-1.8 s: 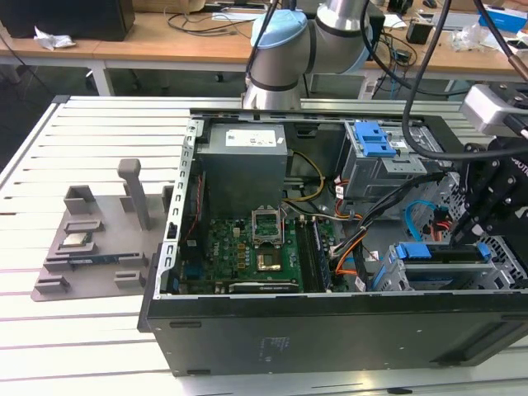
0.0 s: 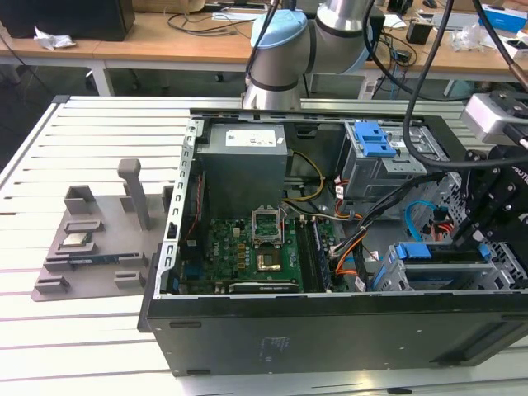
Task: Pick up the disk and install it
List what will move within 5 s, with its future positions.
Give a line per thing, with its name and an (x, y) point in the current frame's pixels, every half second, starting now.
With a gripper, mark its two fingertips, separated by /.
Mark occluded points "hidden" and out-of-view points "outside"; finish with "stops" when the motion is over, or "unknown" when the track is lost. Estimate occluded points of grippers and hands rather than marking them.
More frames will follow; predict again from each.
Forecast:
gripper: (461, 238)/(464, 243) (460, 240)/(463, 244) (460, 240)/(462, 245) (460, 236)/(466, 245) (466, 222)/(471, 230) (471, 218)/(471, 218) (472, 217)/(472, 217) (472, 217)/(472, 217) (471, 216)/(472, 218) (452, 201)/(462, 217) (434, 202)/(443, 218)

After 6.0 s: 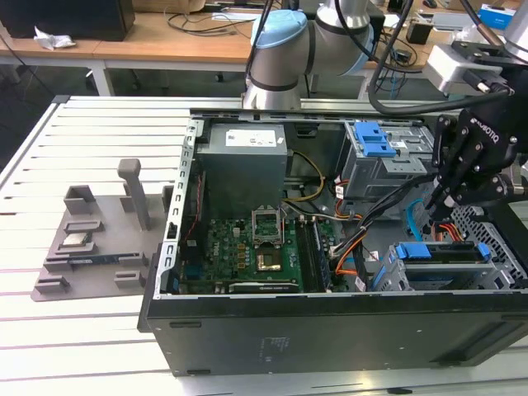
blue SATA cable: (421, 215) (422, 219) (424, 221) (425, 222) stops
gripper: (435, 208)/(438, 214) (437, 212)/(439, 216) (441, 226)/(443, 230) (444, 234)/(446, 238) (446, 235)/(449, 239) (446, 237)/(448, 241) (444, 239)/(446, 243) stops

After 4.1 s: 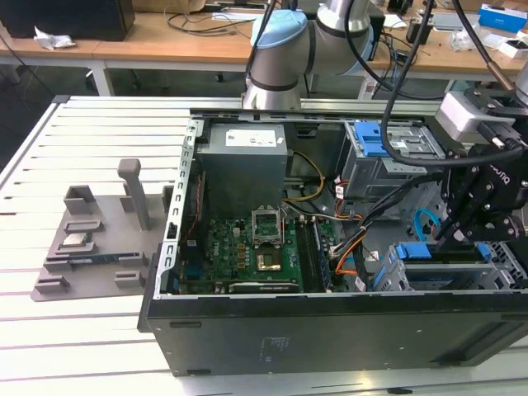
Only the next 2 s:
gripper: (444, 239)/(447, 243) (443, 240)/(446, 244) (442, 238)/(447, 246) (449, 222)/(454, 231) (460, 202)/(460, 203)

